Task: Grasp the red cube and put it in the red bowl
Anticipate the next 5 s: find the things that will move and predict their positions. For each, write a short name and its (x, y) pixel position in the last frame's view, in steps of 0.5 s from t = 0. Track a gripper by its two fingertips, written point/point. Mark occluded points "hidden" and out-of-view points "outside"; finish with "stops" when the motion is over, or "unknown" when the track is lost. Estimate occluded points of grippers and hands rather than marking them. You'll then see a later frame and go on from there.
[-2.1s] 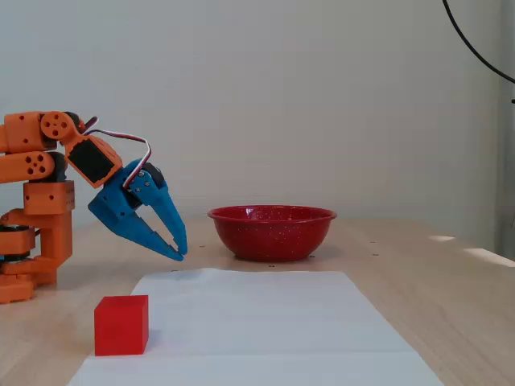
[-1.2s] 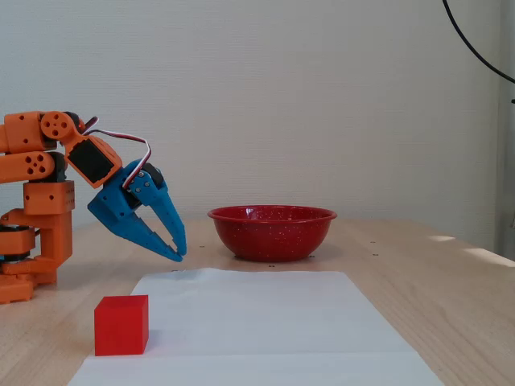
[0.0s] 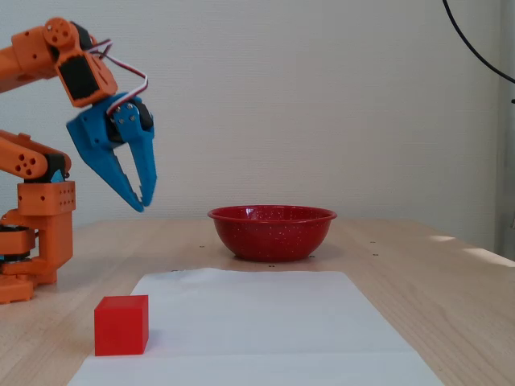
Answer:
blue gripper: (141, 211)/(146, 204) (130, 179)/(135, 175) (114, 180)/(121, 176) (109, 189)/(117, 185) (98, 211)/(119, 210) (89, 231)/(150, 230) (84, 253)/(187, 244) (83, 279)/(197, 261) (82, 305)/(208, 279) (82, 328)/(208, 300) (84, 347)/(203, 322)

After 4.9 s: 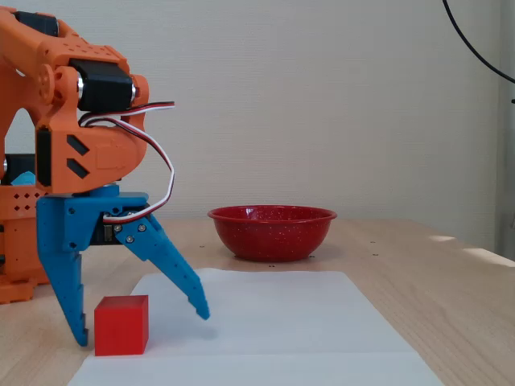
red cube: (121, 325) (121, 325) (120, 302) (154, 233) (224, 161) (251, 152) (247, 150) (252, 189) hidden hidden hidden
blue gripper: (84, 345)/(205, 318) (88, 351)/(178, 338) (93, 326)/(149, 326) (128, 254)/(182, 255) (203, 181)/(250, 178) (236, 169)/(271, 164) (234, 165)/(264, 156) (242, 201)/(269, 190) (237, 181)/(256, 171) (231, 146)/(240, 140) (230, 145)/(235, 139)

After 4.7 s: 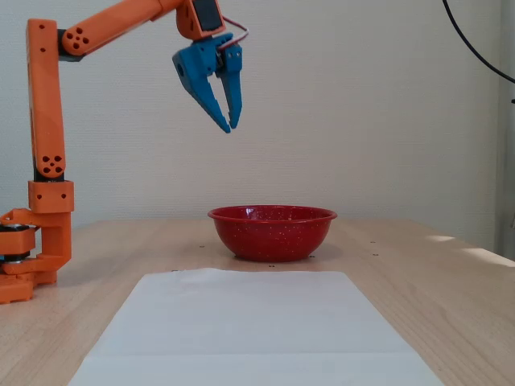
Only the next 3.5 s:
blue gripper: (228, 132)/(233, 127) (232, 153)/(235, 148) (236, 175)/(237, 168) (234, 198)/(235, 191) (210, 226)/(212, 219) (186, 255)/(190, 248) (180, 261)/(184, 255) (180, 261)/(183, 256)

